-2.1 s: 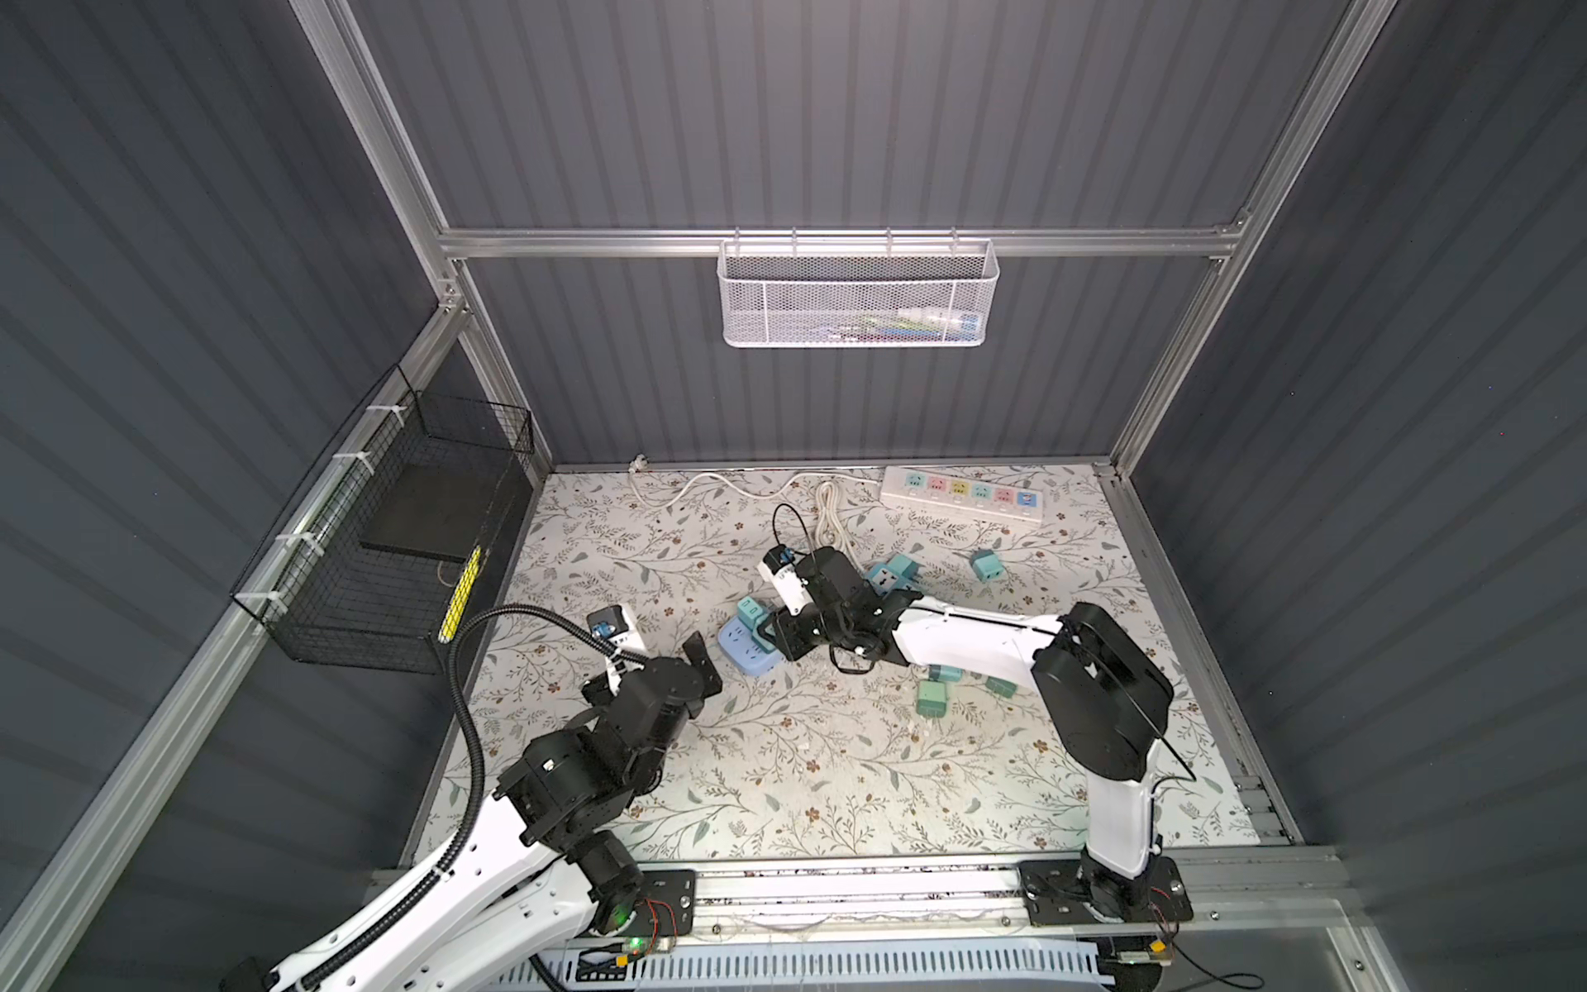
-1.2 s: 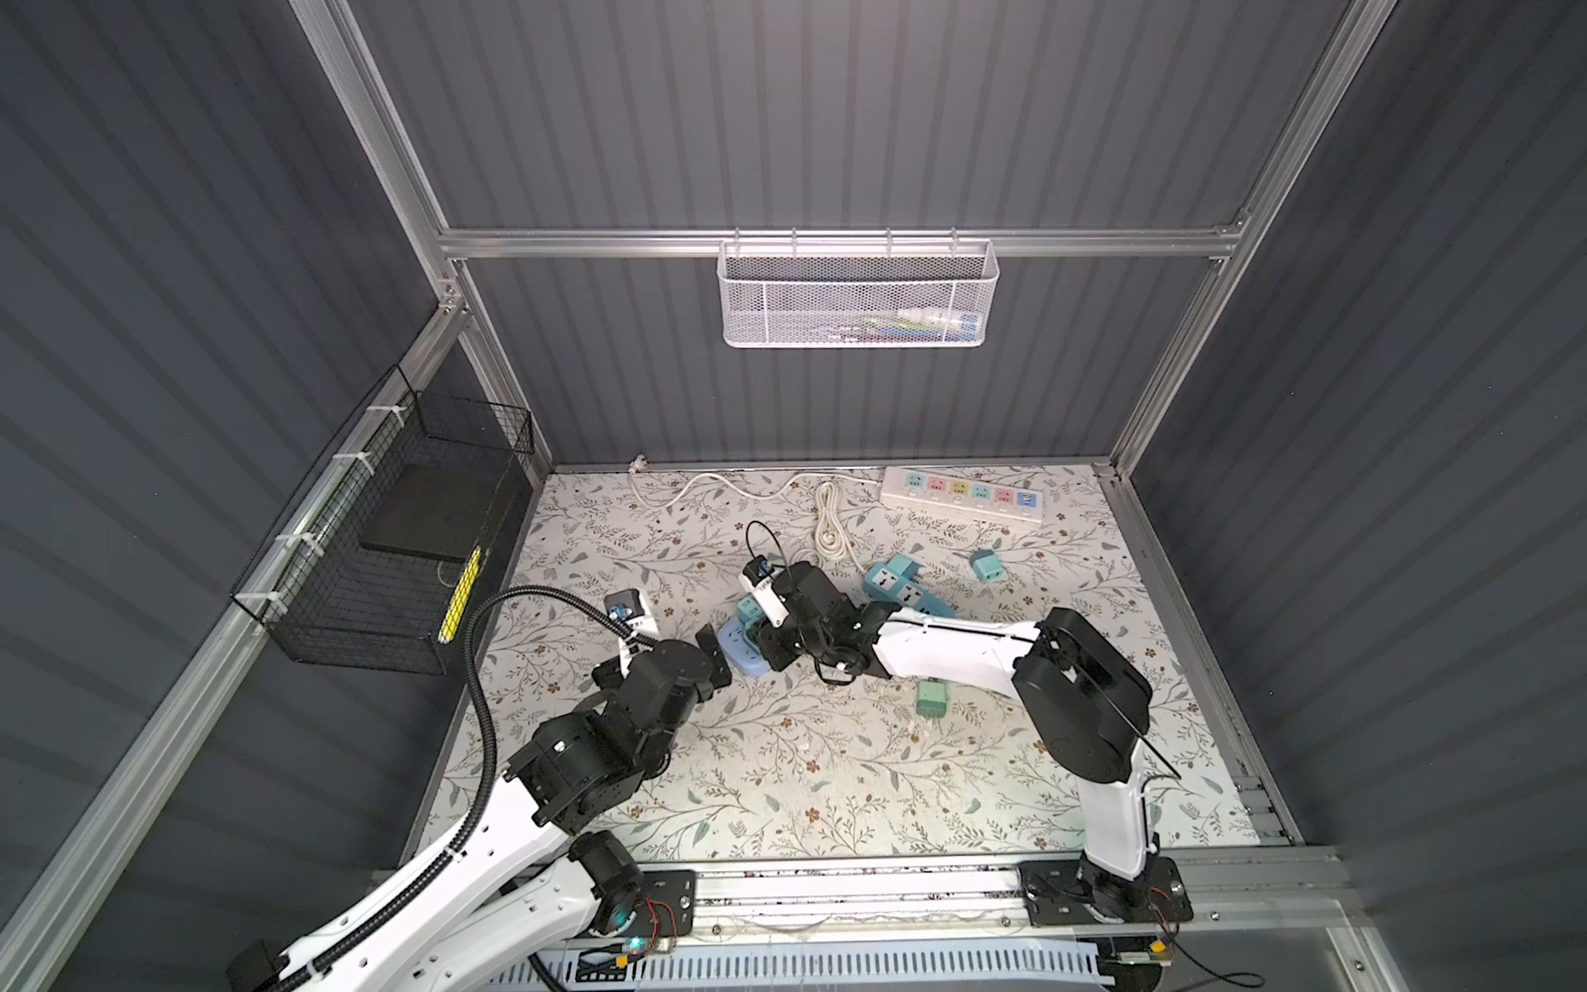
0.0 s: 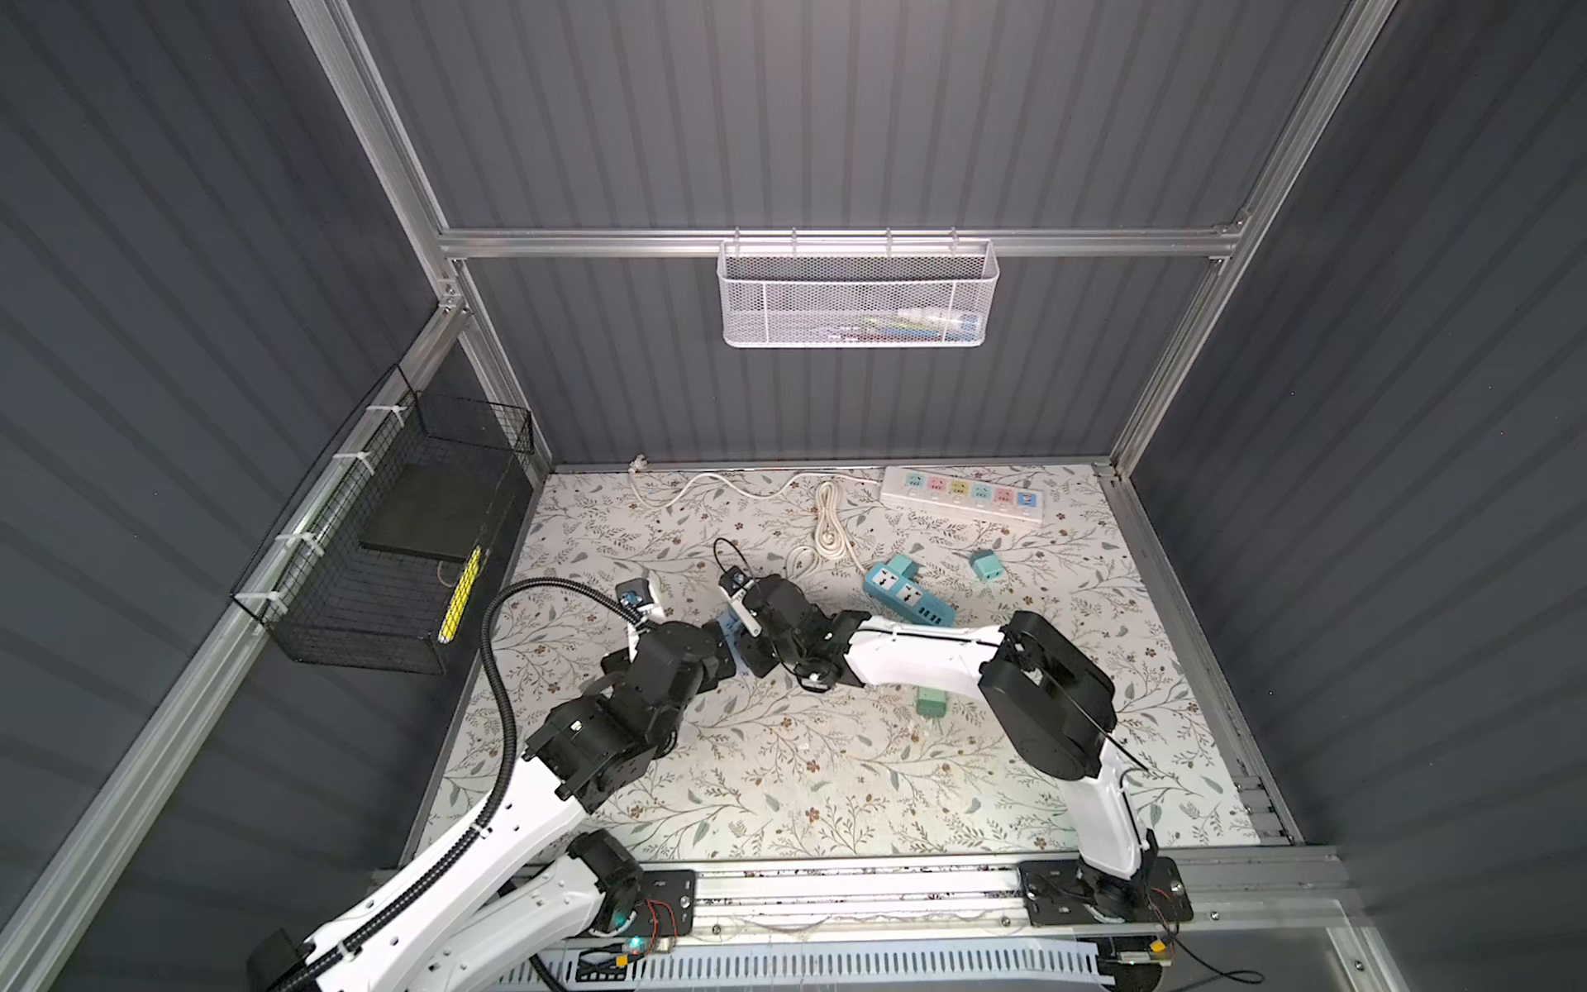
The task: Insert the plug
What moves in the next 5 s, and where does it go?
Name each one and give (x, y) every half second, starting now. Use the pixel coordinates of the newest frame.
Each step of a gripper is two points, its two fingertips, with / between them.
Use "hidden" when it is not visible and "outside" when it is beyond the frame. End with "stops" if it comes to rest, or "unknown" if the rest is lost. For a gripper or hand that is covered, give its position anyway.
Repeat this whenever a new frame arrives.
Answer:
light blue square socket block: (741, 645) (741, 643) (741, 642) (742, 642) (747, 639) (749, 637) (744, 636) (738, 635) (737, 635) (737, 635) (697, 622)
teal cube plug: hidden hidden (737, 631) (739, 632) (744, 630) (745, 627) hidden (734, 627) (734, 627) (734, 627) (707, 608)
teal cube plug: hidden hidden (733, 608) (737, 605) (737, 607) (737, 605) hidden hidden hidden hidden (679, 600)
robot's left gripper: (645, 646)/(715, 625) (645, 641)/(713, 619) (646, 632)/(714, 609) (644, 631)/(712, 608) (651, 632)/(719, 611) (653, 631)/(721, 610) (656, 629)/(724, 610) (732, 554)/(779, 557) (764, 581)/(794, 595) (758, 576)/(773, 585) (687, 561)/(701, 566)
robot's right gripper: (738, 639)/(750, 628) (732, 637)/(744, 626) (733, 648)/(762, 621) (744, 627)/(774, 604) (760, 616)/(794, 598) (786, 634)/(804, 632) (766, 637)/(786, 637) (873, 569)/(901, 573) (913, 586)/(946, 591) (921, 592)/(951, 596) (925, 587)/(964, 593)

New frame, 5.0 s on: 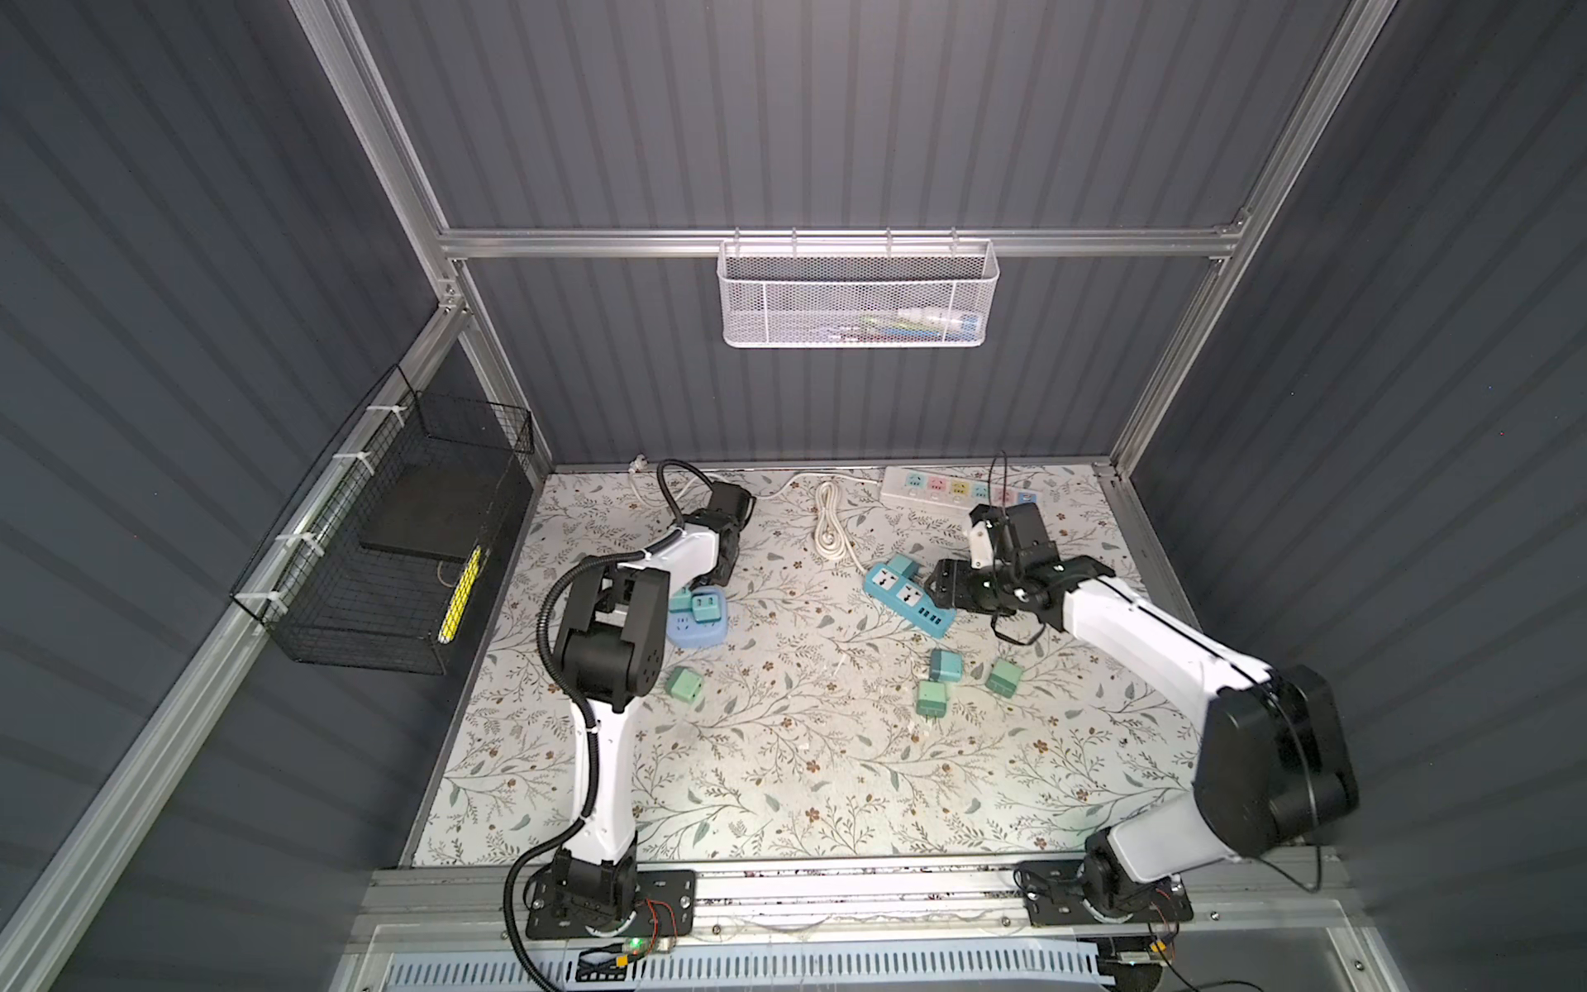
turquoise power strip: (908, 598) (906, 602) (886, 612) (838, 630) stops
green cube plug: (684, 684) (684, 684) (684, 684) (684, 684) hidden hidden (684, 684) hidden hidden hidden (796, 697)
robot's left gripper: (687, 561)/(701, 566) (681, 547)/(714, 559) (669, 488)/(714, 488) (696, 563)/(741, 558) (813, 621)/(863, 624) (717, 618)/(775, 605) (651, 683)/(706, 661) (690, 674)/(737, 661) (782, 707)/(827, 701) (786, 656)/(838, 659) (750, 624)/(812, 641)
robot's right gripper: (925, 587)/(964, 593) (897, 603)/(945, 594) (854, 631)/(898, 616) (821, 615)/(865, 625) (903, 572)/(955, 579) (919, 598)/(972, 602) (913, 589)/(964, 593) (916, 583)/(969, 588) (927, 586)/(983, 589) (935, 588)/(992, 593) (971, 571)/(1026, 588)

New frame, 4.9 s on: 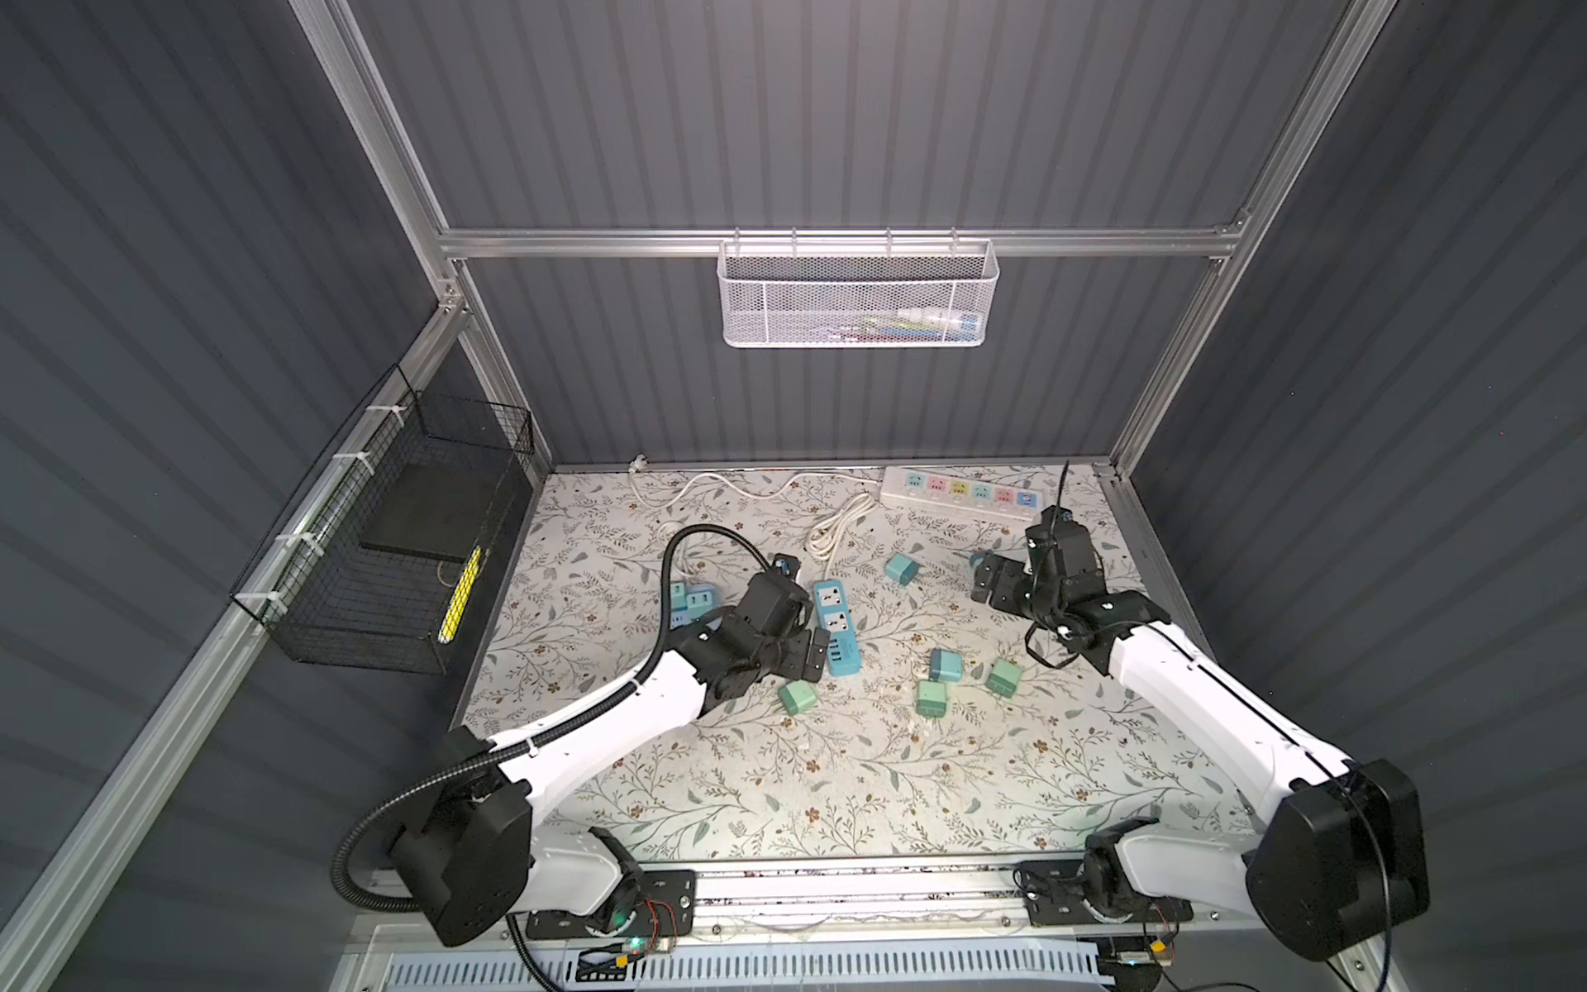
green cube plug: (796, 697) (796, 697) (796, 697) hidden hidden hidden (846, 635) (849, 627) (850, 623) (846, 604) (843, 590)
robot's left gripper: (758, 627)/(820, 643) (762, 644)/(804, 662) (784, 679)/(822, 701) (798, 695)/(833, 715) (789, 703)/(818, 720) (794, 706)/(816, 720) (819, 648)/(842, 663) (835, 620)/(858, 638) (839, 618)/(861, 636) (778, 595)/(835, 614) (693, 660)/(756, 650)
robot's right gripper: (976, 572)/(1034, 589) (943, 560)/(981, 571) (936, 561)/(975, 573) (940, 567)/(979, 578) (941, 573)/(980, 584) (940, 579)/(979, 590) (919, 585)/(943, 591) (851, 603)/(868, 603) (844, 611)/(854, 611) (844, 594)/(856, 592) (835, 580)/(849, 578)

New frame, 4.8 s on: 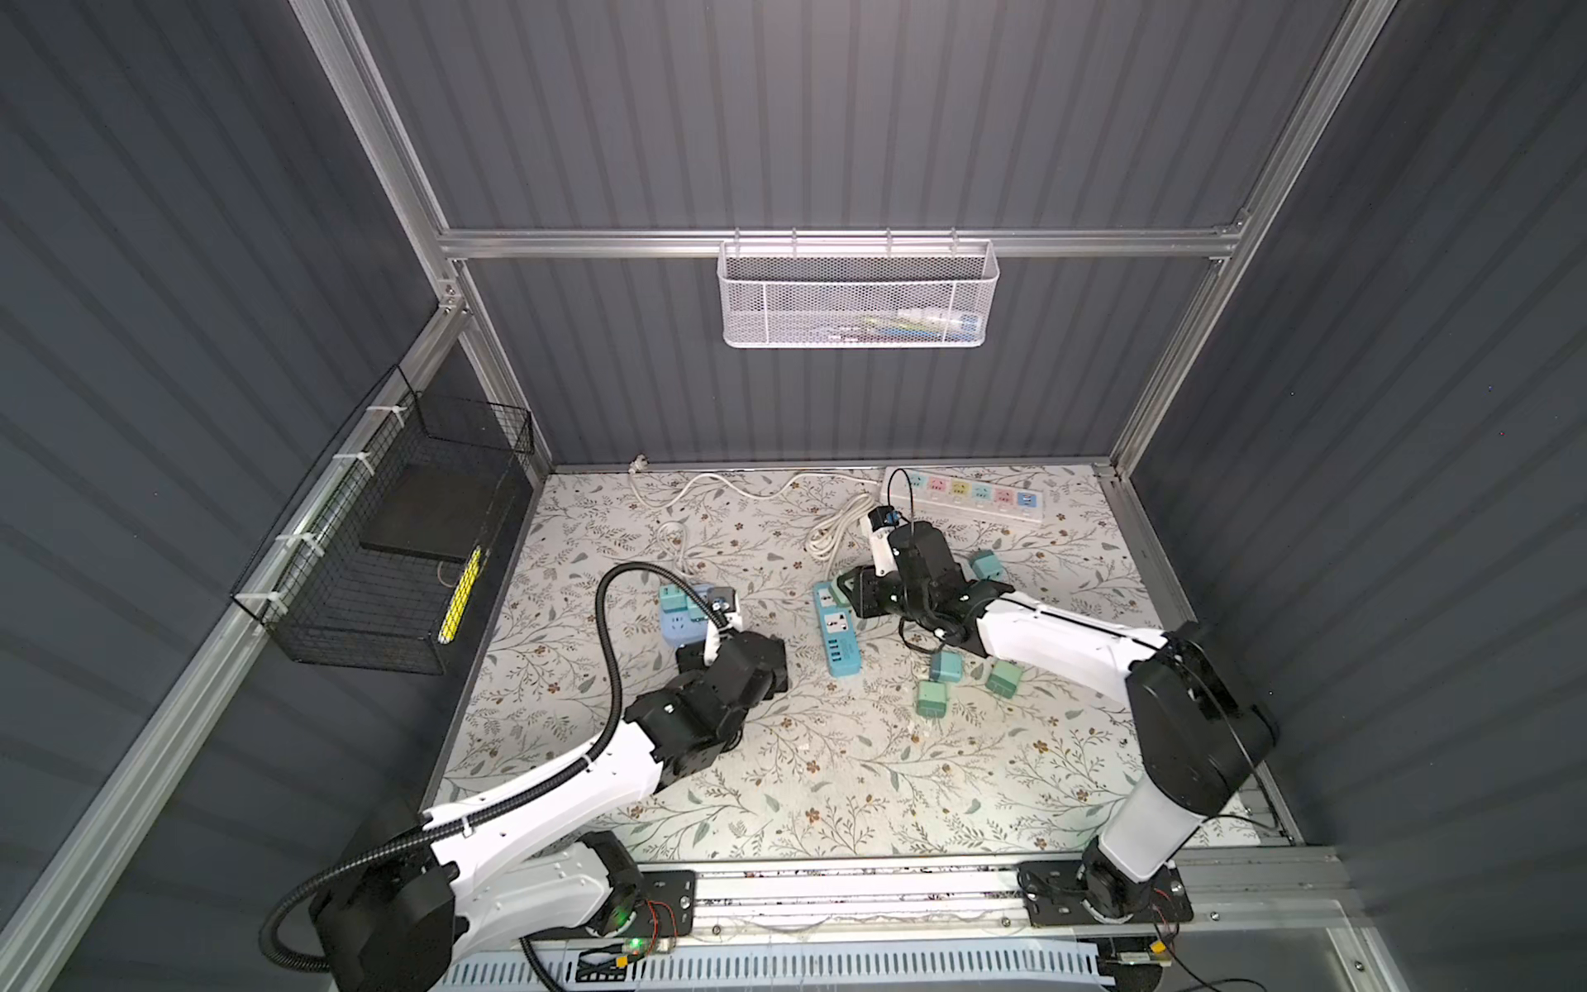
robot's left gripper: (711, 643)/(774, 640) (687, 660)/(750, 648) (681, 663)/(745, 649) (676, 662)/(741, 648) (674, 663)/(738, 648) (675, 665)/(739, 651) (649, 660)/(716, 643) (645, 655)/(714, 637) (650, 656)/(719, 640) (671, 654)/(739, 643) (713, 644)/(778, 643)
robot's right gripper: (839, 582)/(852, 580) (836, 573)/(851, 572) (836, 578)/(850, 577) (831, 583)/(846, 580) (828, 587)/(843, 583) (819, 588)/(834, 585) (800, 605)/(828, 598) (803, 579)/(841, 569) (815, 590)/(852, 581) (902, 572)/(943, 573) (927, 671)/(971, 678)

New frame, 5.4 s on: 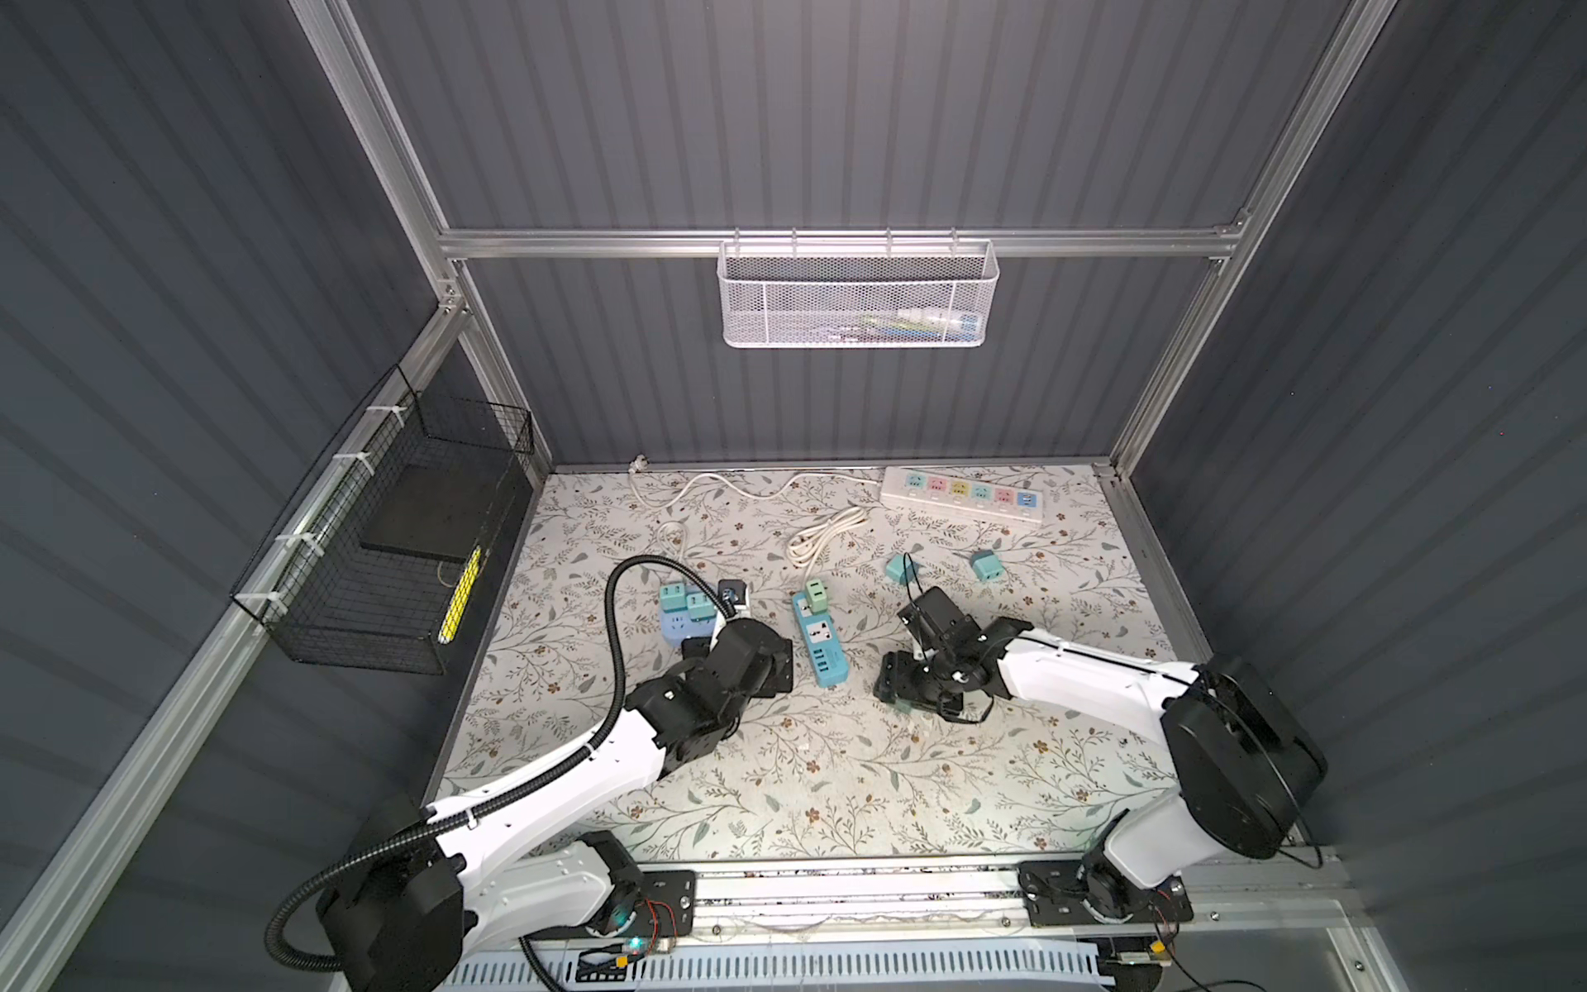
robot's left gripper: (718, 641)/(782, 642) (767, 624)/(814, 632) (878, 662)/(914, 680) (870, 680)/(903, 699) (869, 686)/(897, 704) (868, 690)/(889, 705) (874, 660)/(895, 679) (877, 650)/(898, 669) (826, 625)/(880, 662) (660, 661)/(726, 641) (659, 666)/(725, 645)
robot's right gripper: (876, 691)/(917, 700) (878, 652)/(916, 665) (960, 645)/(999, 661) (966, 651)/(1005, 667) (967, 653)/(1006, 669) (971, 649)/(1009, 663) (933, 636)/(951, 641) (880, 647)/(894, 648) (880, 636)/(892, 636) (837, 631)/(852, 628) (831, 616)/(846, 613)

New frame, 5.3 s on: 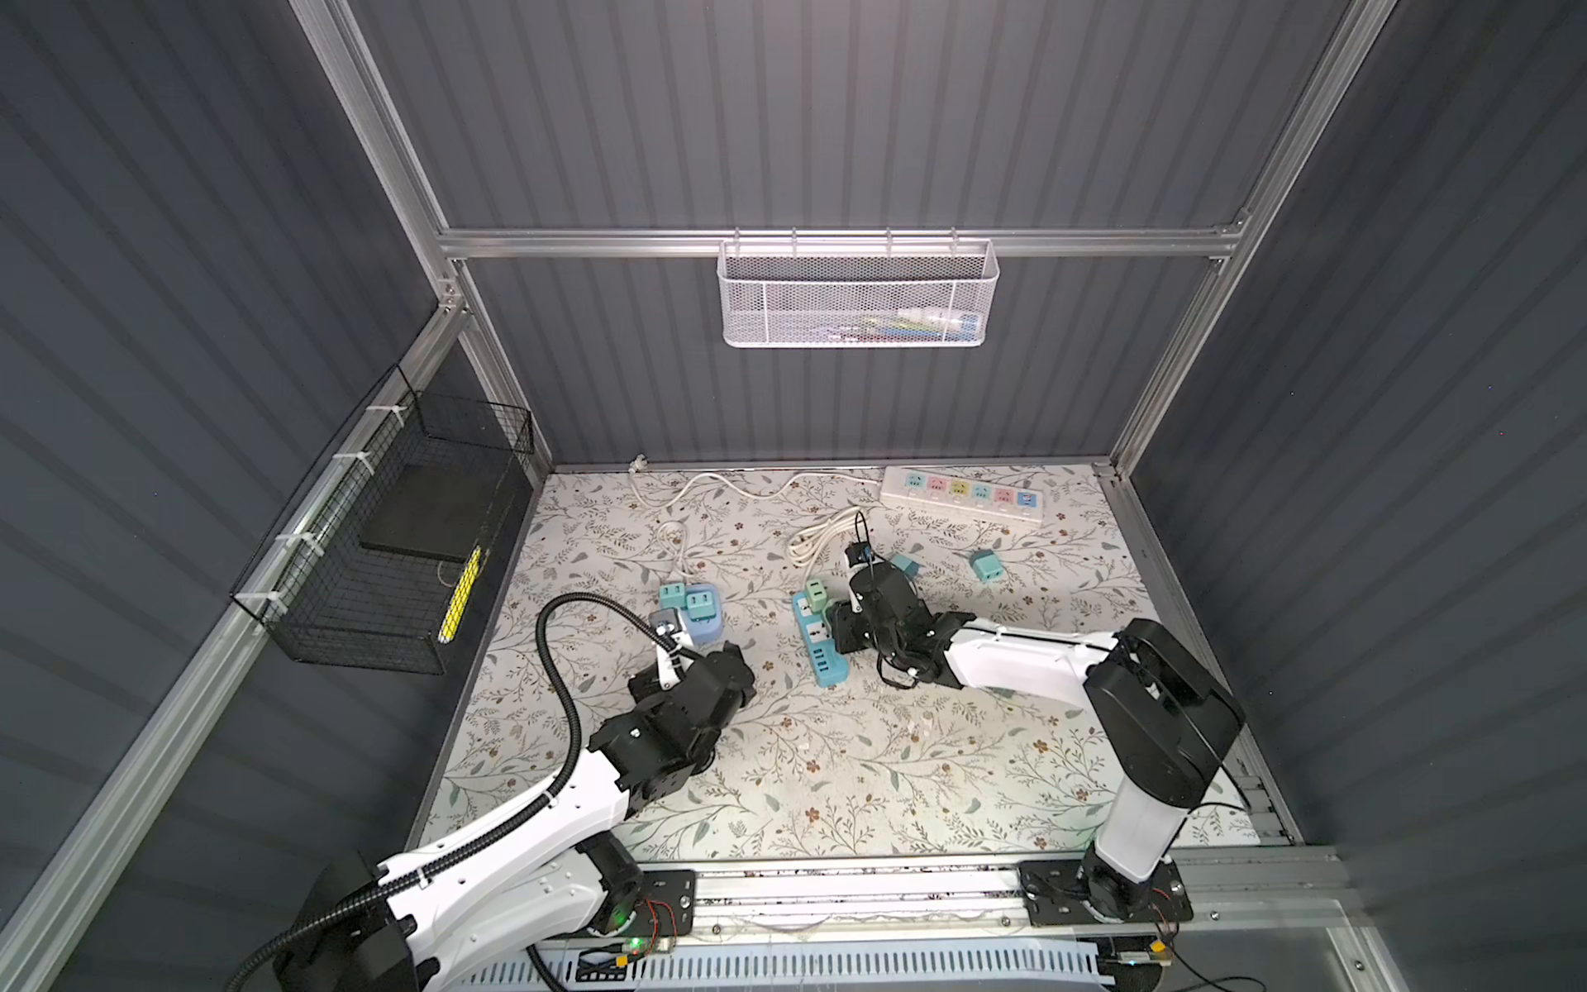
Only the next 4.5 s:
turquoise power strip: (821, 637) (821, 637) (821, 637) (821, 637) (788, 618) (762, 601) stops
green cube plug: (816, 595) (816, 595) hidden hidden hidden hidden (750, 556) stops
robot's left gripper: (662, 666)/(728, 646) (661, 664)/(728, 645) (658, 663)/(724, 643) (656, 662)/(723, 643) (652, 664)/(719, 644) (638, 661)/(707, 640) (646, 650)/(715, 631) (661, 638)/(731, 623) (672, 625)/(742, 612) (678, 623)/(747, 614)
robot's right gripper: (827, 614)/(843, 611) (821, 617)/(837, 613) (817, 619)/(833, 614) (815, 622)/(831, 617) (787, 603)/(802, 598) (747, 584)/(769, 577) (765, 554)/(807, 543) (895, 509)/(941, 516) (995, 481)/(1040, 505) (1014, 479)/(1055, 508)

